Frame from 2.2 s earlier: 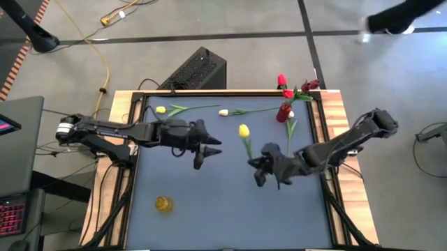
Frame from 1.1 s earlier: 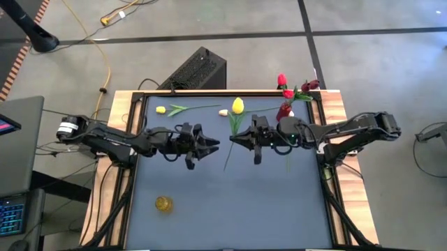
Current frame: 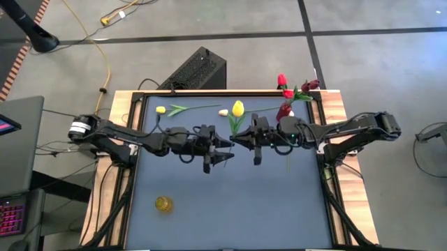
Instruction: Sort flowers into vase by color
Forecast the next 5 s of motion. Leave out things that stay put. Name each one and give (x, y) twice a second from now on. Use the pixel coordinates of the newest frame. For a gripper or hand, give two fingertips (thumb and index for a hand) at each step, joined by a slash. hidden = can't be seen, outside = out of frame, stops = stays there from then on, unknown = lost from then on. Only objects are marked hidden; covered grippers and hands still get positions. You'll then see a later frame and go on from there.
yellow tulip: (235, 128) (234, 131) (235, 133) (232, 132) (210, 142) (177, 185) (166, 188) (157, 191) (161, 196) (169, 196) (174, 193)
robot's left gripper: (234, 145)/(234, 155) (236, 146)/(235, 155) (235, 151)/(235, 152) (235, 152)/(235, 152) (211, 157)/(211, 157) (177, 193)/(177, 193) (164, 200)/(164, 200) (163, 198)/(163, 198) (164, 199)/(163, 200) (166, 195)/(161, 202) (165, 177)/(160, 186)
robot's right gripper: (230, 138)/(230, 138) (230, 142)/(230, 141) (230, 144)/(230, 143) (231, 154)/(231, 147) (239, 156)/(238, 146) (228, 170)/(228, 162) (223, 176)/(223, 169) (220, 169)/(221, 162) (219, 168)/(220, 160) (219, 165)/(221, 158) (226, 159)/(231, 154)

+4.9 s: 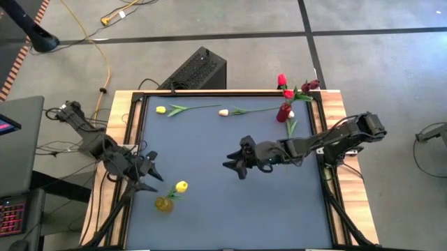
cream tulip with narrow leaves: (290, 135) (290, 135) (290, 135) (290, 135) (290, 135) (291, 137) (286, 144) (248, 132) (226, 132) (207, 130) (206, 127)
robot's left gripper: (163, 183)/(158, 192) (173, 157)/(172, 166) (175, 146)/(176, 153) (180, 145)/(182, 151) (181, 145)/(183, 152) (181, 145)/(183, 152) (181, 145)/(183, 152) (196, 144)/(196, 151) (214, 137)/(213, 143) stops
robot's right gripper: (222, 163)/(226, 156) (255, 150)/(265, 148) (281, 145)/(291, 145) (287, 142)/(296, 142) (287, 144)/(293, 144) (294, 146)/(295, 146) (292, 156)/(293, 156) (255, 151)/(255, 151) (226, 142)/(226, 142) (211, 146)/(211, 146) (211, 141)/(211, 141)

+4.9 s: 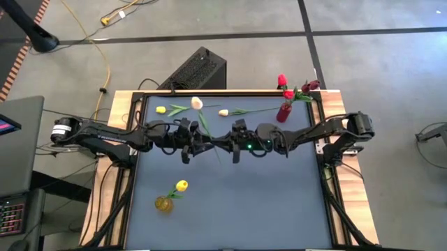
cream tulip with narrow leaves: (206, 127) (207, 125) (209, 122) (209, 122) (209, 122) (204, 120) (183, 123) (163, 142) (161, 164) (161, 173) (163, 181)
robot's left gripper: (216, 140)/(214, 146) (216, 141)/(215, 145) (216, 138)/(215, 143) (216, 139)/(215, 141) (216, 139)/(216, 139) (215, 143)/(215, 143) (190, 136)/(190, 137) (161, 164)/(161, 164) (161, 180)/(161, 180) (160, 185)/(160, 185) (160, 191)/(160, 191)

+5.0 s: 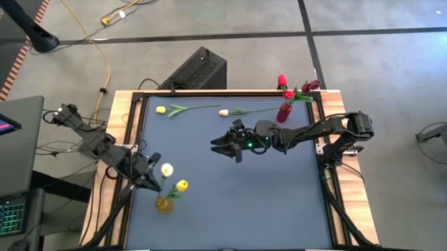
cream tulip with narrow leaves: (163, 181) (161, 185) (165, 189) (168, 194) stops
robot's left gripper: (160, 191)/(160, 191) (159, 193)/(159, 193) (159, 195)/(159, 195) (163, 200)/(163, 200) (163, 200)/(163, 200) (161, 199)/(161, 199) (160, 200)/(160, 200) (156, 201)/(151, 207) (157, 179)/(154, 185) (168, 137)/(168, 144) (169, 129)/(170, 134)
robot's right gripper: (211, 149)/(211, 143) (211, 148)/(211, 143) (211, 148)/(211, 144) (211, 148)/(211, 144) (211, 149)/(211, 145) (211, 151)/(211, 147) (211, 151)/(211, 147) (211, 152)/(211, 147) (209, 155)/(208, 147) (215, 131)/(218, 121) (218, 115)/(221, 105)

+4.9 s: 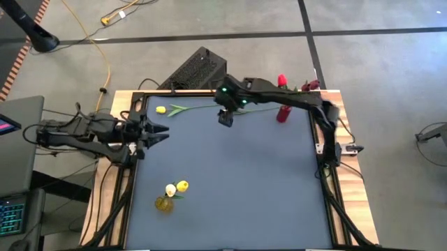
pale pink tulip: (244, 111) (244, 111) (244, 111) (244, 111) (239, 107) (231, 101) (221, 100) (204, 115) (190, 118) stops
human hand: outside (244, 250)/(250, 238) (253, 247)/(260, 234) (258, 246)/(265, 234) outside outside outside outside outside outside outside
robot's left gripper: (169, 130)/(170, 135) (168, 123)/(170, 129) (168, 123)/(170, 128) (168, 123)/(170, 129) (168, 123)/(170, 129) (168, 124)/(169, 129) (167, 123)/(169, 129) (177, 133)/(178, 139) (190, 140)/(189, 147) (194, 141)/(193, 149) (194, 145)/(194, 145)
robot's right gripper: (218, 116)/(221, 106) (226, 112)/(229, 103) (236, 111)/(238, 102) (246, 117)/(248, 108) (246, 114)/(246, 113) (235, 113)/(235, 111) (221, 103)/(222, 102) (201, 126)/(201, 125) (189, 126)/(189, 125) (188, 124)/(188, 123) (188, 128)/(188, 126)

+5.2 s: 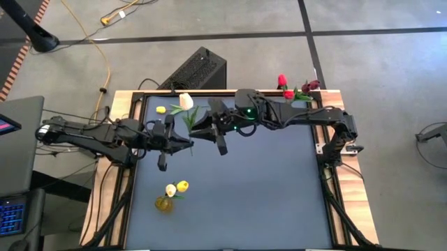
pale pink tulip: (189, 119) (169, 135) (148, 150) (139, 168) (147, 181) (157, 179) stops
robot's left gripper: (194, 144)/(194, 144) (169, 142)/(168, 142) (146, 170)/(146, 170) (149, 191)/(149, 191) (154, 196)/(154, 196) (158, 196)/(158, 196) (161, 194)/(159, 196) (162, 194)/(158, 198) (161, 191)/(157, 195) (160, 169)/(158, 174) (161, 137)/(162, 141)
robot's right gripper: (190, 135)/(189, 129) (201, 149)/(198, 137) (202, 153)/(200, 141) (201, 152)/(200, 140) (200, 145)/(201, 135) (200, 142)/(201, 133) (202, 143)/(203, 134) (202, 143)/(203, 134) (202, 143)/(203, 134) (204, 145)/(204, 134) (211, 150)/(209, 138)

